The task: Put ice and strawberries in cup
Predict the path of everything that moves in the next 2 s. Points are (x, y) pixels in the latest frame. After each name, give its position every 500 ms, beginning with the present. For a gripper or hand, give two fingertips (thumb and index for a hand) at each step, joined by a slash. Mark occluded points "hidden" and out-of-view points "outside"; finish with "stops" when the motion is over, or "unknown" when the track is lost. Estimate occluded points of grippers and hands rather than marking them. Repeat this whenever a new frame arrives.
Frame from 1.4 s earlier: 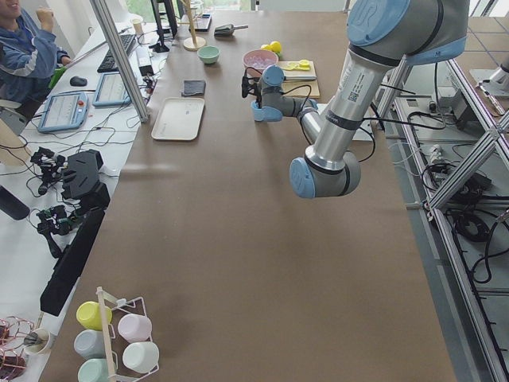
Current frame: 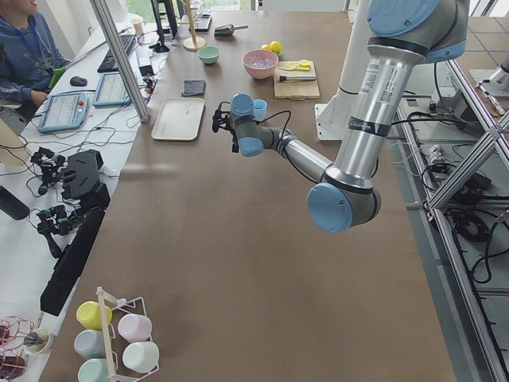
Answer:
human hand on the left: (45, 95)/(46, 100) (55, 88)/(57, 94) (65, 81)/(69, 88) (75, 75)/(80, 82) (76, 75)/(83, 81)
robot's left gripper: (235, 150)/(239, 132) (219, 197)/(228, 176) (213, 246)/(227, 223) (233, 279)/(241, 252) (242, 294)/(249, 265)

